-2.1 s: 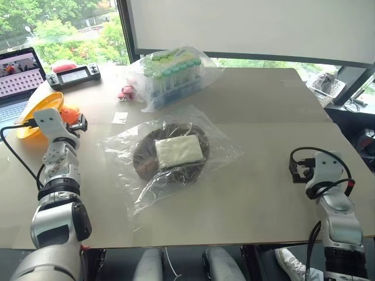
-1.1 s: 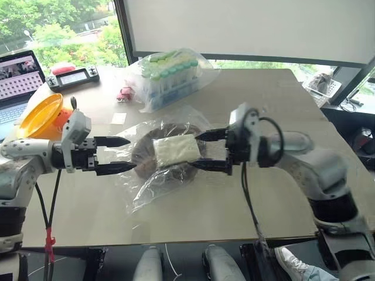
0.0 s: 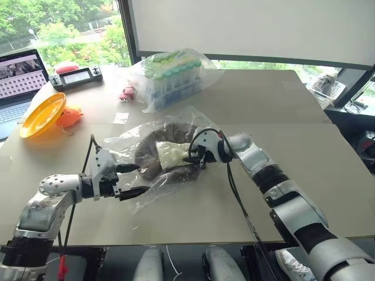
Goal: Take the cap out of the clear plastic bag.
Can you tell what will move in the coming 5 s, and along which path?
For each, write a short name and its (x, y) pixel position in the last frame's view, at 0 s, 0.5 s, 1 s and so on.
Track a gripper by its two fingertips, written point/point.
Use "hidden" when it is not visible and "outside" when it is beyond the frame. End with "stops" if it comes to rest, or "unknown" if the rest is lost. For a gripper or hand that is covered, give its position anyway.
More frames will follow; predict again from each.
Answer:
cream-white soft packet: (179, 155) (200, 141) (276, 107) (287, 125) (295, 129) (304, 132) (300, 132) (292, 131) (287, 131) (290, 131) (294, 132)
brown flat cap: (172, 153) (173, 153) (171, 152) (167, 153) (175, 152) (182, 151) (185, 151) (181, 152) (177, 153) (165, 159) (152, 164)
flat clear plastic bag: (168, 155) (169, 154) (167, 154) (163, 155) (171, 153) (178, 152) (180, 152) (176, 153) (171, 154) (160, 159) (149, 164)
left gripper: (140, 167)/(150, 187) (142, 163)/(153, 185) (146, 164)/(156, 186) (153, 162)/(163, 185) (183, 156)/(193, 179) (215, 154)/(231, 171) (233, 155)/(248, 175) (219, 150)/(229, 164) (206, 152)/(210, 156) (181, 171)/(183, 175) (155, 190)/(155, 194)
right gripper: (187, 152)/(182, 159) (205, 141)/(202, 146) (278, 112)/(274, 118) (286, 117)/(275, 122) (269, 113)/(251, 127) (279, 145)/(260, 159) (269, 173)/(250, 190) (263, 176)/(245, 191) (262, 174)/(244, 190) (256, 172)/(238, 187) (249, 170)/(233, 185)

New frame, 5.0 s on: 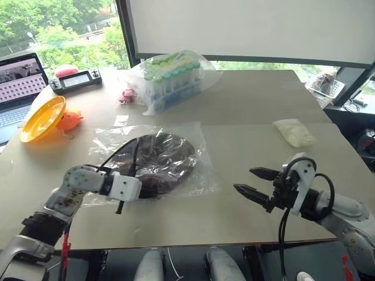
cream-white soft packet: (294, 132) (295, 132) (296, 133) (297, 133) (296, 133) (296, 133) (297, 133) (299, 134) (303, 136) (301, 134) (300, 134)
brown flat cap: (152, 164) (154, 164) (154, 163) (154, 163) (153, 163) (154, 163) (157, 162) (163, 161) (173, 156) (182, 148) (181, 149)
flat clear plastic bag: (149, 164) (150, 164) (150, 164) (151, 163) (150, 163) (152, 163) (155, 162) (160, 161) (171, 154) (177, 146) (175, 148)
left gripper: (155, 190)/(155, 194) (154, 177)/(146, 197) (123, 164)/(127, 180) (104, 154)/(110, 165) (94, 154)/(100, 158) (95, 157)/(101, 157) (109, 159)/(115, 160) (114, 158)/(118, 159) (128, 144)/(131, 147) (138, 127)/(141, 130) (164, 152)/(162, 167)
right gripper: (249, 170)/(233, 185) (246, 169)/(230, 184) (246, 167)/(231, 183) (245, 168)/(230, 183) (244, 170)/(229, 185) (243, 171)/(229, 187) (242, 168)/(227, 185) (236, 156)/(221, 178) (233, 163)/(218, 183) (229, 165)/(213, 184) (251, 163)/(234, 181)

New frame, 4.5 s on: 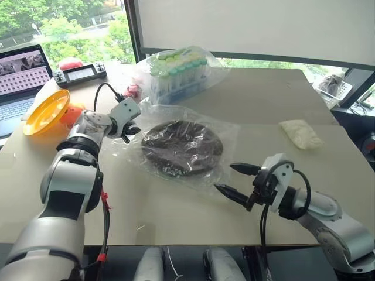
brown flat cap: (182, 148) (181, 149) (180, 149) (181, 149) (182, 146) (177, 145) (169, 147) (147, 148) (131, 146) stops
flat clear plastic bag: (177, 146) (175, 148) (174, 149) (174, 148) (174, 145) (170, 144) (162, 146) (143, 146) (131, 145) stops
left gripper: (138, 127)/(141, 130) (164, 152)/(162, 167) (188, 173)/(184, 198) (207, 177)/(209, 201) (219, 172)/(224, 186) (215, 175)/(216, 179) (200, 180)/(199, 184) (148, 179)/(145, 187) (104, 171)/(103, 184) (116, 170)/(117, 186) (152, 168)/(158, 190)
right gripper: (229, 165)/(213, 184) (251, 163)/(234, 181) (270, 163)/(253, 179) (281, 167)/(261, 181) (283, 167)/(262, 182) (283, 167)/(262, 182) (270, 164)/(252, 180) (260, 160)/(243, 176) (253, 156)/(238, 173) stops

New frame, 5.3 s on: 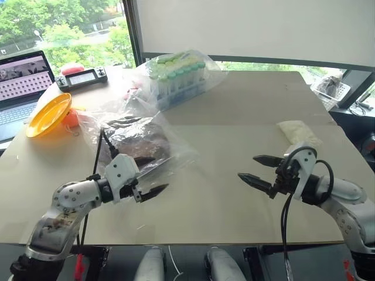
brown flat cap: (134, 146) (134, 146) (134, 150) (136, 151) (138, 149) (139, 147) (141, 146) (143, 144) (162, 133) (239, 69) (221, 103)
flat clear plastic bag: (134, 146) (134, 146) (130, 147) (129, 146) (129, 143) (130, 141) (131, 141) (131, 140) (135, 142) (146, 151) (158, 159)
left gripper: (156, 159)/(169, 184) (144, 157)/(155, 181) (143, 153)/(147, 165) (145, 150)/(148, 155) (149, 143)/(152, 147) (154, 138)/(156, 141) (156, 138)/(159, 142) (159, 139)/(162, 142) (163, 145)/(165, 148) (170, 166)/(172, 171) (176, 180)/(177, 185)
right gripper: (253, 157)/(237, 174) (253, 157)/(237, 173) (238, 155)/(224, 173) (207, 154)/(196, 176) (180, 148)/(172, 173) (158, 148)/(154, 176) (159, 148)/(158, 167) (161, 148)/(162, 157) (183, 140)/(185, 144) (265, 89)/(262, 96) (247, 120)/(246, 126)

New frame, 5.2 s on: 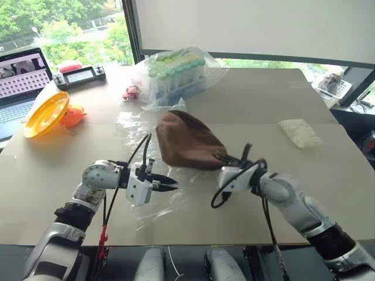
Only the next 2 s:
brown flat cap: (189, 142) (197, 148) (203, 152) (202, 157) (202, 159)
flat clear plastic bag: (162, 162) (167, 166) (167, 167) (161, 164) (159, 164)
left gripper: (178, 183)/(179, 188) (176, 169)/(177, 183) (164, 149)/(169, 169) (128, 128)/(144, 132) (84, 122)/(108, 122)
right gripper: (214, 154)/(216, 158) (218, 164)/(214, 175) (226, 166)/(215, 184) (234, 171)/(222, 187) (296, 139)/(275, 140)

